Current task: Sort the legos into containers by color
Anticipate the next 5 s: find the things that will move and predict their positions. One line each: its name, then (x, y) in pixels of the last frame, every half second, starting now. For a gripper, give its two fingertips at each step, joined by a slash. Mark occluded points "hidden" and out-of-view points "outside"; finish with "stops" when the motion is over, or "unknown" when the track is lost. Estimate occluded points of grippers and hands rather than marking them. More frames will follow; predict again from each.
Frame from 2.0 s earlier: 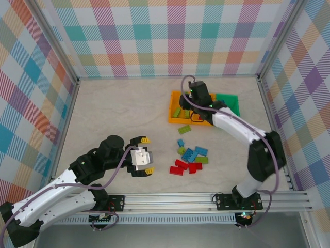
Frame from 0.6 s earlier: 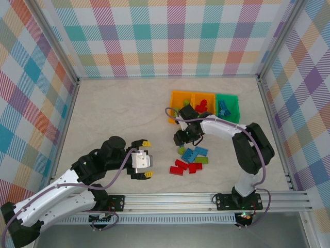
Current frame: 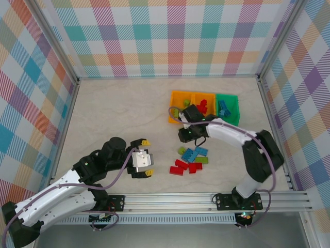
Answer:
long green brick: hidden hidden hidden (184, 130) (184, 130) hidden hidden hidden (181, 97) (181, 99) (180, 102)
robot's left gripper: (150, 145)/(153, 168) (143, 133)/(153, 152) (141, 131)/(152, 150) (145, 121)/(160, 135) (173, 128)/(186, 136) (179, 125)/(191, 132) (182, 128)/(187, 132) (181, 131)/(185, 134) (179, 105)/(184, 107) (178, 93)/(185, 94) (171, 94)/(180, 97)
robot's right gripper: (182, 138)/(185, 136) (222, 103)/(226, 105) (225, 103)/(235, 109) (200, 118)/(211, 121) (198, 137)/(212, 139) (201, 138)/(216, 139) (201, 137)/(216, 139) (201, 137)/(216, 139) (201, 136)/(216, 138) (202, 136)/(217, 138) (200, 138)/(215, 140)

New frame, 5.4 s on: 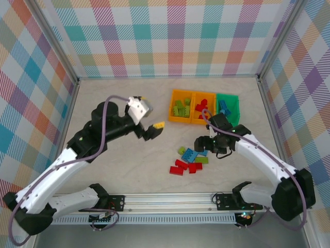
long blue brick: (201, 151) (202, 150) (203, 149) (205, 141) (223, 115) (230, 116) hidden hidden hidden hidden hidden
robot's left gripper: (150, 103)/(164, 122) (150, 134)/(153, 157) (151, 137)/(153, 160) (153, 141)/(153, 164) (148, 132)/(153, 154) (148, 132)/(153, 155) (151, 118)/(164, 133) (167, 138)/(181, 140) (171, 150)/(180, 151) (174, 149)/(178, 150) (172, 122)/(176, 122)
robot's right gripper: (198, 148)/(212, 149) (203, 156)/(216, 155) (196, 150)/(209, 148) (200, 145)/(206, 144) (227, 107)/(231, 109) (225, 99)/(238, 105) (195, 126)/(208, 128) (197, 144)/(212, 145) (197, 146)/(212, 148) stops

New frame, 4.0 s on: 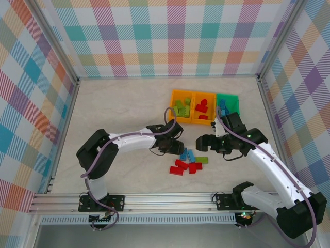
red brick: (192, 168) (192, 168) (192, 168) (192, 168) (192, 168) hidden hidden hidden hidden hidden (207, 113)
robot's left gripper: (170, 150)/(180, 151) (174, 149)/(178, 150) (172, 123)/(176, 123) (177, 99)/(189, 101) (162, 99)/(175, 104) (153, 134)/(159, 154) (153, 141)/(157, 162) (153, 147)/(154, 169) (154, 149)/(154, 171) (152, 145)/(154, 167) (152, 145)/(154, 167)
robot's right gripper: (197, 146)/(212, 148) (197, 146)/(212, 148) (197, 146)/(213, 148) (198, 144)/(213, 147) (191, 155)/(207, 155) (187, 173)/(199, 173) (186, 171)/(197, 171) (189, 169)/(194, 169) (200, 127)/(206, 128) (200, 101)/(208, 102) (201, 119)/(213, 120)

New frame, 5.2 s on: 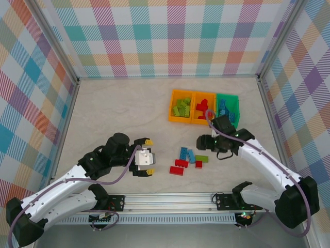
long green brick: (202, 159) (202, 159) (202, 159) hidden hidden (179, 102) stops
robot's left gripper: (153, 145)/(154, 168) (153, 146)/(154, 168) (153, 146)/(154, 168) (152, 144)/(154, 166) (145, 129)/(154, 150) (143, 129)/(152, 149) (146, 132)/(153, 153) (148, 137)/(153, 158) stops
robot's right gripper: (200, 144)/(213, 146) (205, 159)/(210, 160) (207, 159)/(208, 159) (208, 137)/(208, 137) (189, 100)/(189, 100) (183, 96)/(188, 95) (187, 141)/(194, 140) (184, 157)/(193, 155) (184, 156)/(192, 154) (188, 157)/(197, 156) (192, 149)/(196, 149)

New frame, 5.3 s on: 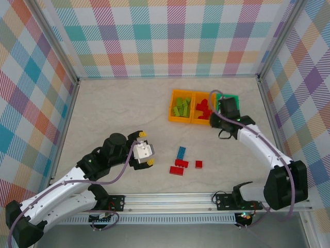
small red brick: (199, 164) (199, 164) (199, 164) (199, 164) (199, 164) hidden hidden (199, 103) stops
robot's left gripper: (146, 136)/(153, 157) (137, 124)/(152, 140) (140, 128)/(151, 146) (149, 138)/(153, 160) (149, 140)/(153, 161) (147, 139)/(152, 160) (147, 138)/(152, 159) (158, 128)/(169, 140) (175, 147)/(189, 153) (180, 151)/(184, 152) (222, 111)/(226, 114)
robot's right gripper: (213, 119)/(218, 120) (224, 100)/(234, 102) (204, 127)/(215, 128) (193, 162)/(205, 163) (198, 162)/(203, 162) (204, 105)/(209, 105) (198, 100)/(209, 101) (199, 136)/(211, 137) (207, 146)/(222, 148) (206, 145)/(222, 147) (220, 132)/(237, 136)

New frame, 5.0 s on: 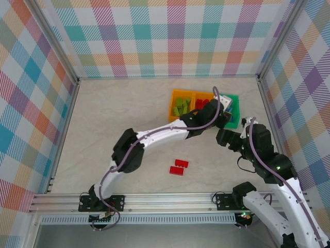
long red brick: (181, 163) (181, 163) (181, 163) (181, 163) (181, 163) (181, 163) hidden hidden (202, 105) (201, 108) (201, 110)
robot's left gripper: (223, 111)/(227, 113) (224, 105)/(231, 110) (217, 104)/(226, 111) (169, 106)/(180, 124) (142, 146)/(145, 169) (139, 154)/(138, 176) (140, 156)/(139, 177) (141, 148)/(144, 170) (142, 147)/(146, 169) (145, 155)/(145, 177) (146, 159)/(143, 181)
robot's right gripper: (220, 132)/(237, 136) (223, 136)/(241, 141) (223, 137)/(241, 141) (198, 146)/(215, 149) (175, 164)/(193, 165) (174, 163)/(189, 164) (178, 156)/(189, 157) (203, 105)/(213, 108) (198, 95)/(213, 99) (173, 151)/(186, 142) (176, 175)/(183, 160)

